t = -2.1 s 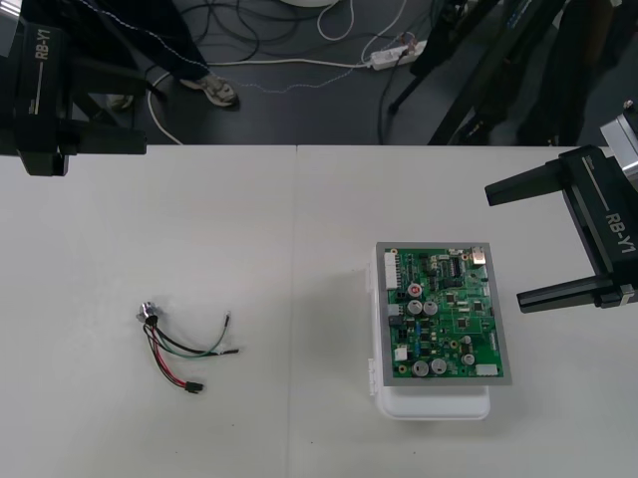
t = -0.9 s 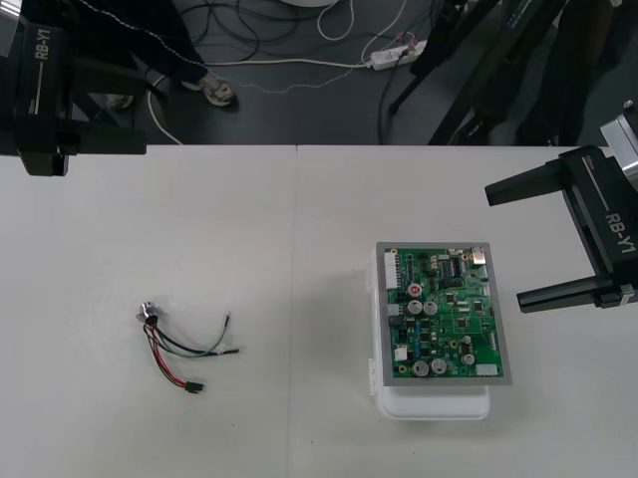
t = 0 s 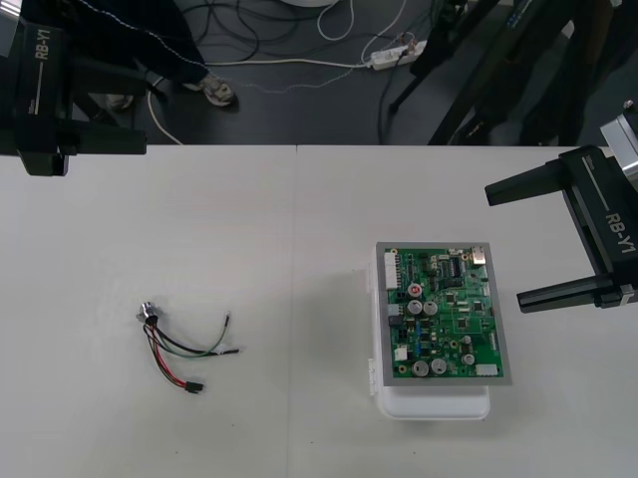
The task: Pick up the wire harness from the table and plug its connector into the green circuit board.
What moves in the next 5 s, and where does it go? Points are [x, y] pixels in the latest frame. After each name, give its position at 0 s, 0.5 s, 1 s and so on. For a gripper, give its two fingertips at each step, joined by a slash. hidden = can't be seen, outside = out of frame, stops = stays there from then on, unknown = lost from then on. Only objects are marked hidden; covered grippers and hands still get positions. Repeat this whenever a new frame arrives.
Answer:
robot's left gripper: [143, 144]/[145, 95] [162, 170]/[163, 124] [145, 220]/[151, 173] [93, 275]/[116, 232] [78, 312]/[121, 256] [73, 282]/[130, 249] [104, 292]/[154, 257] [116, 313]/[164, 282] [119, 310]/[165, 279] [117, 327]/[162, 295] [128, 330]/[172, 298]
robot's right gripper: [515, 292]/[487, 199] [509, 306]/[482, 214] [539, 292]/[508, 195] [612, 266]/[576, 173] [621, 284]/[596, 189] [604, 293]/[582, 201] [596, 296]/[576, 205] [585, 300]/[569, 212] [582, 301]/[569, 212] [599, 306]/[574, 208] [595, 309]/[569, 211]

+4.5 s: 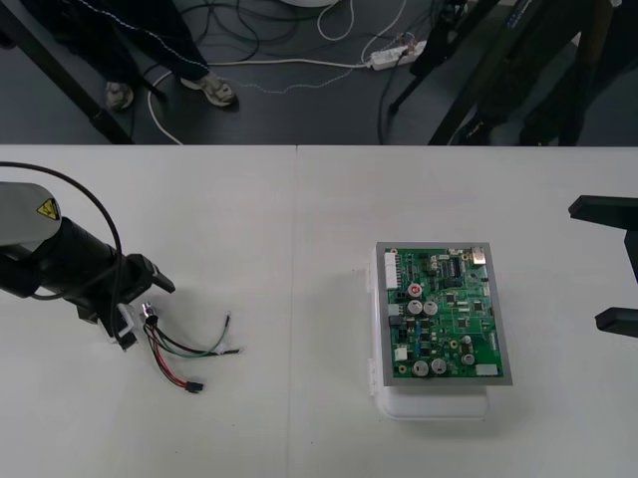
wire harness: [183, 347] [183, 347] [183, 347] [185, 346] [188, 345] [199, 323] [192, 291] [193, 229] [197, 158] [226, 100] [252, 58]
robot's left gripper: [117, 327]/[162, 295] [128, 330]/[172, 298] [126, 334]/[169, 303] [140, 325]/[156, 314] [142, 323]/[157, 311] [157, 298]/[171, 286] [146, 274]/[162, 259] [136, 252]/[152, 232] [132, 186]/[146, 166] [160, 145]/[173, 124] [187, 108]/[198, 91]
robot's right gripper: [599, 306]/[574, 208] [595, 309]/[569, 211] [589, 313]/[562, 215] [585, 313]/[559, 216] [584, 313]/[559, 217] [584, 313]/[559, 217] [584, 313]/[559, 217] [584, 313]/[559, 217] [582, 313]/[557, 218] [588, 312]/[562, 215] [592, 284]/[566, 182]

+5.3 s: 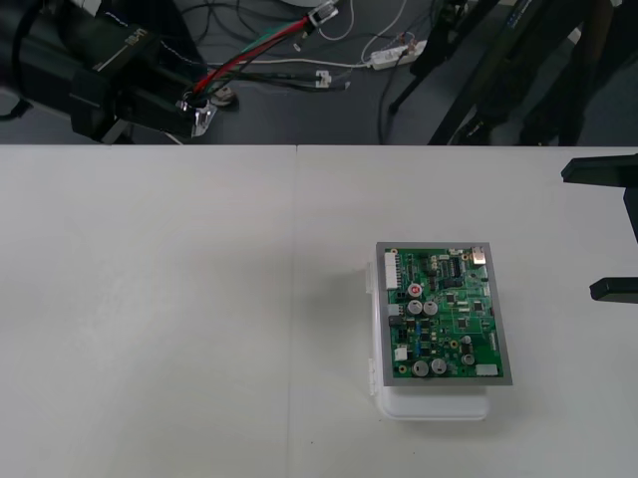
wire harness: [261, 72] [293, 160] [341, 209] [392, 234] [429, 254] [430, 255] [431, 255] stops
robot's left gripper: [192, 133]/[204, 115] [222, 218]/[236, 198] [266, 275]/[282, 260] [316, 304]/[331, 288] [348, 334]/[364, 317] stops
robot's right gripper: [593, 276]/[567, 173] [594, 276]/[567, 172] [594, 275]/[568, 171] [602, 233]/[577, 140] [567, 213]/[529, 128] [567, 215]/[511, 125] [557, 214]/[496, 116] [541, 211]/[471, 113] [535, 230]/[454, 135] stops

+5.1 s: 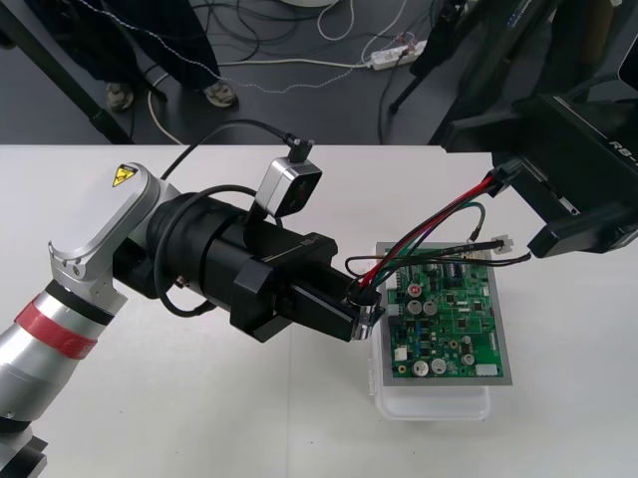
wire harness: [435, 252] [437, 251] [439, 245] [439, 239] [433, 237] [427, 234] [422, 230] [419, 221] [416, 211] [408, 203] [398, 203]
robot's left gripper: [348, 333]/[366, 317] [347, 334]/[365, 318] [346, 335]/[364, 319] [327, 353]/[376, 307] [288, 328]/[337, 270] [244, 300]/[289, 244] [223, 246]/[253, 193] [266, 195]/[285, 142] [343, 177]/[350, 121] [376, 178]/[376, 109] [385, 186]/[387, 102]
robot's right gripper: [532, 230]/[453, 141] [489, 187]/[481, 178] [489, 187]/[479, 177] [489, 187]/[479, 177] [487, 190]/[478, 179] [473, 203]/[465, 193] [480, 204]/[473, 194] [482, 203]/[476, 192] [450, 171]/[446, 160] [433, 157]/[431, 145] [425, 155]/[423, 142]

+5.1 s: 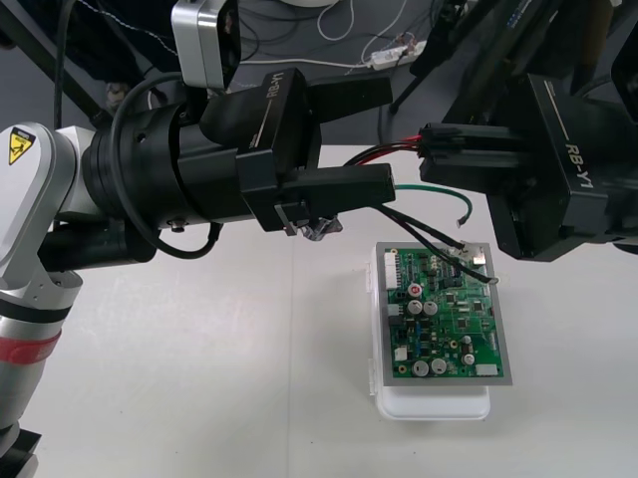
wire harness: [396, 203] [396, 204] [399, 228] [399, 229] [399, 229] [399, 229] [402, 224] [402, 224] [399, 223] stops
robot's left gripper: [386, 187]/[387, 101] [398, 186]/[397, 96] [402, 196]/[404, 102] [392, 231]/[398, 136] [409, 219]/[409, 123] [411, 190]/[411, 140] [414, 182]/[415, 169] [403, 185]/[403, 183] [403, 185]/[404, 183] [403, 184]/[403, 181] [398, 183]/[398, 180]
robot's right gripper: [424, 155]/[422, 142] [424, 159]/[422, 146] [426, 186]/[423, 173] [426, 188]/[423, 175] [426, 188]/[423, 175] [426, 188]/[423, 175] [427, 184]/[424, 171] [426, 185]/[423, 173] [426, 187]/[423, 174] [427, 197]/[422, 174] [441, 256]/[412, 138]

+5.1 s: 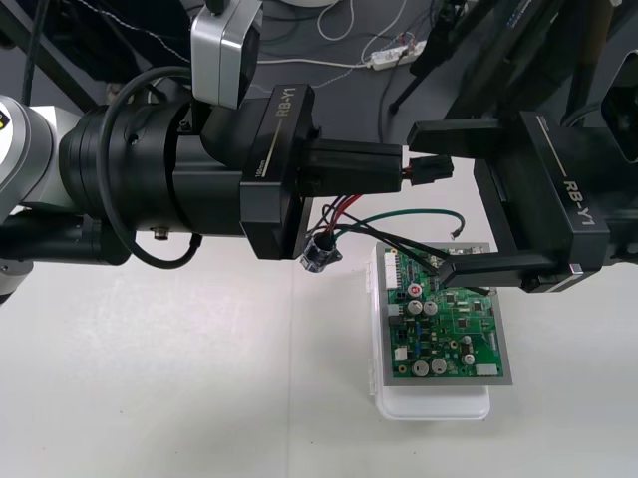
wire harness: [396, 223] [337, 187] [316, 227] [294, 268] [273, 308] [302, 320] [315, 322] [326, 325] [330, 328] [337, 332] [340, 332]
robot's left gripper: [394, 181]/[395, 179] [320, 162]/[320, 161] [257, 221]/[257, 220] [232, 260]/[233, 258] [262, 294]/[262, 292] [293, 313]/[293, 312] [315, 311]/[315, 310] [335, 314]/[335, 313] [340, 315]/[341, 313] [350, 327]/[350, 326] [355, 323]/[355, 322]
robot's right gripper: [442, 258]/[412, 140] [465, 301]/[429, 189] [528, 295]/[493, 201] [543, 276]/[527, 196] [546, 295]/[533, 225] [558, 294]/[545, 227] [537, 310]/[523, 245] [529, 329]/[516, 266] [518, 333]/[506, 270] [516, 328]/[504, 266] [511, 330]/[500, 267]

